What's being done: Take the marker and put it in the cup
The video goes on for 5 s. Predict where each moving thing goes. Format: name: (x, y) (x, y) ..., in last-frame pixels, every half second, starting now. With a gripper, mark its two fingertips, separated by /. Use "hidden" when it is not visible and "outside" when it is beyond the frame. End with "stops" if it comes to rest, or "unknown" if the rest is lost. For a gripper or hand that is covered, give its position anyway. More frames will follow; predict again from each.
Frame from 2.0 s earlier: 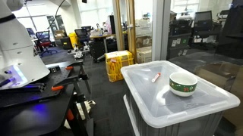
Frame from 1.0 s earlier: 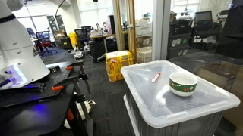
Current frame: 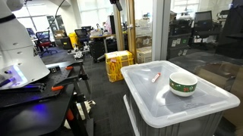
gripper: outside/(122, 10) (141, 18)/(127, 24) (147, 29)/(133, 35) (151, 37)/(137, 41) (150, 38)/(137, 42) (152, 44)/(138, 47) (154, 54)/(141, 55) (158, 59)/(144, 59) (160, 66)/(146, 65) (159, 72)/(147, 69) (161, 76)/(148, 73)

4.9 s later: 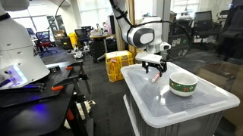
white marker with red cap: (156, 77) (156, 77) (155, 77) (156, 76) (161, 71) (168, 63) (176, 57) (180, 56) (183, 57) (188, 57) (189, 62)
gripper: (160, 76)/(148, 73) (160, 78)/(148, 75) (157, 78)/(151, 77) (157, 78)/(154, 77) (163, 72)/(161, 71) (170, 63)/(167, 63) (179, 56)/(176, 57) (183, 55)/(179, 56) (185, 59)/(182, 60) (191, 58)/(188, 59) (192, 61)/(189, 62)

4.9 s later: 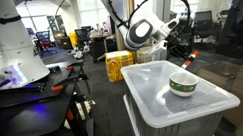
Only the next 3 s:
white marker with red cap: (189, 60) (189, 65) (186, 74) (185, 81) stops
gripper: (193, 60)/(190, 60) (191, 65)/(188, 66) (190, 69)/(185, 70) (193, 67)/(181, 68) (195, 60)/(181, 62) (191, 48)/(178, 51) (185, 36)/(172, 40)

